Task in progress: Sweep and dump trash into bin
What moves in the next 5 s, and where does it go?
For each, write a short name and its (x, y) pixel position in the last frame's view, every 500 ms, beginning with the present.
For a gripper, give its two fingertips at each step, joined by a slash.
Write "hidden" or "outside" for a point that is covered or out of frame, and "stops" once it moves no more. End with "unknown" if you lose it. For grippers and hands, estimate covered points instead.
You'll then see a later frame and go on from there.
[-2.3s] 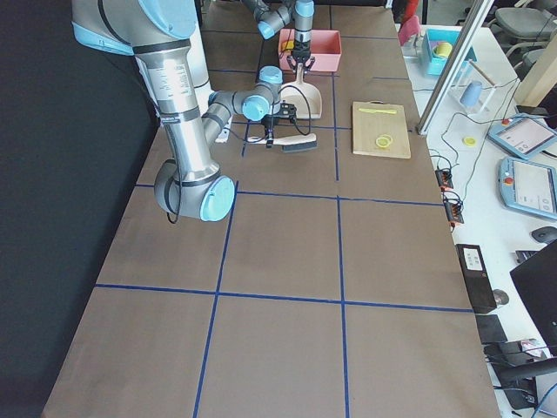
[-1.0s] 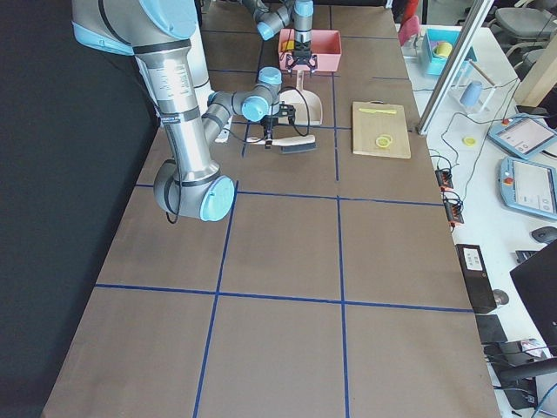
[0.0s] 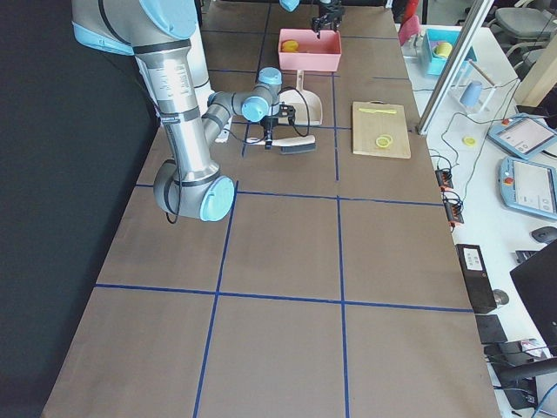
beige hand brush with dark bristles: (287, 144) (288, 144) (293, 145) (299, 147) (295, 177) (291, 207) (287, 238) (285, 243) (283, 247) stops
robot's left gripper: (332, 38)/(317, 43) (331, 7)/(322, 14) outside/(311, 2) outside/(304, 2) stops
robot's right gripper: (267, 145)/(267, 149) (267, 145)/(268, 149) (268, 144)/(269, 148) (277, 147)/(277, 151) (280, 175)/(281, 180) (267, 210)/(268, 215) (265, 233)/(265, 240) (257, 249)/(257, 255) (259, 249)/(258, 256) (264, 235)/(263, 255) (269, 244)/(271, 270)

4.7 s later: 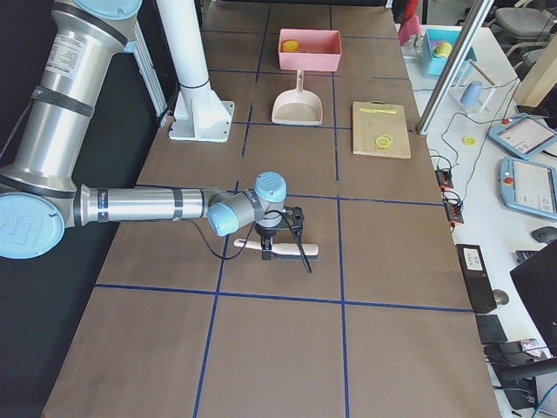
robot's right gripper: (266, 232)/(265, 256) (273, 252)/(276, 280) (275, 264)/(276, 295) (268, 269)/(267, 300) (270, 267)/(270, 298) (270, 266)/(270, 297) (270, 265)/(269, 296) (270, 263)/(270, 293) (269, 260)/(271, 289) stops

